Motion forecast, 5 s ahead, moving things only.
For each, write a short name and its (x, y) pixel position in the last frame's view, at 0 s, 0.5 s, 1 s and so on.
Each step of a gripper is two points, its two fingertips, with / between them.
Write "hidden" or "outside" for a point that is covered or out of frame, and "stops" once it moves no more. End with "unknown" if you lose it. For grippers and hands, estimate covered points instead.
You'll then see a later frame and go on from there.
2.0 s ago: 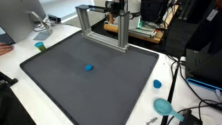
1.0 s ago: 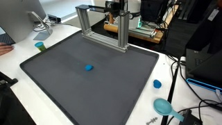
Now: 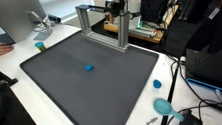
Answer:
gripper: outside outside outside outside/(111, 1) outside/(112, 1) (104, 2)/(114, 4) (104, 2)/(114, 4) outside/(114, 2) (105, 1)/(116, 3) stops

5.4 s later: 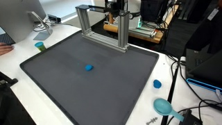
gripper: (106, 1)/(117, 3) (105, 1)/(116, 3) (104, 4)/(115, 7) (104, 5)/(114, 7) (105, 5)/(114, 6) (107, 5)/(114, 6) (108, 5)/(114, 7) (108, 5)/(114, 7) (107, 5)/(114, 7) (106, 4)/(115, 8) (106, 3)/(117, 6)

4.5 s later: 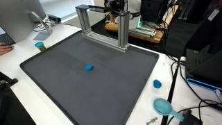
gripper: (106, 4)/(116, 8) (106, 3)/(116, 6) (107, 1)/(118, 2) outside outside outside (104, 2)/(114, 3) (105, 4)/(115, 6) (105, 4)/(114, 5) (106, 5)/(114, 6) (107, 5)/(116, 5)

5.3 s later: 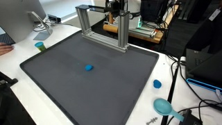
wooden roller with black grip block: (112, 19) (112, 19) (111, 20) (102, 24) (93, 34) (91, 47) (92, 50) (90, 55) (88, 58) stops
gripper: (108, 5)/(116, 6) (107, 5)/(115, 6) (107, 6)/(113, 6) (100, 6)/(105, 7) (87, 21)/(92, 24) (87, 31)/(92, 34) (89, 35)/(93, 38) (87, 41)/(91, 44) (85, 45)/(89, 48) (86, 44)/(90, 48) (87, 45)/(91, 48)

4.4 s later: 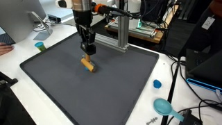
wooden roller with black grip block: (88, 58) (89, 58) (90, 58) (90, 57) (89, 57) (89, 58) (88, 59) (88, 59) (87, 60) (82, 62) (77, 62)
gripper: (85, 45)/(90, 48) (87, 45)/(91, 48) (87, 45)/(91, 49) (86, 45)/(89, 49) (85, 45)/(88, 48) (84, 46)/(87, 49) (84, 46)/(87, 50) (84, 47)/(87, 51) (84, 48)/(87, 52) (83, 48)/(85, 52) (75, 50)/(76, 54)

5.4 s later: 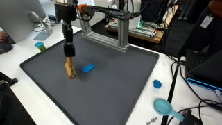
wooden roller with black grip block: (70, 61) (72, 39) (91, 41) (91, 43) (83, 44) (79, 47) (78, 50) (84, 48) (88, 51) (83, 52) (82, 53)
gripper: (68, 46)/(69, 50) (64, 17)/(71, 18) (83, 24)/(92, 24) (84, 28)/(93, 28) (72, 26)/(82, 25) (71, 37)/(80, 34) (71, 39)/(79, 36) (77, 38)/(84, 35) (81, 42)/(88, 38) (76, 43)/(83, 39) (74, 45)/(81, 41)

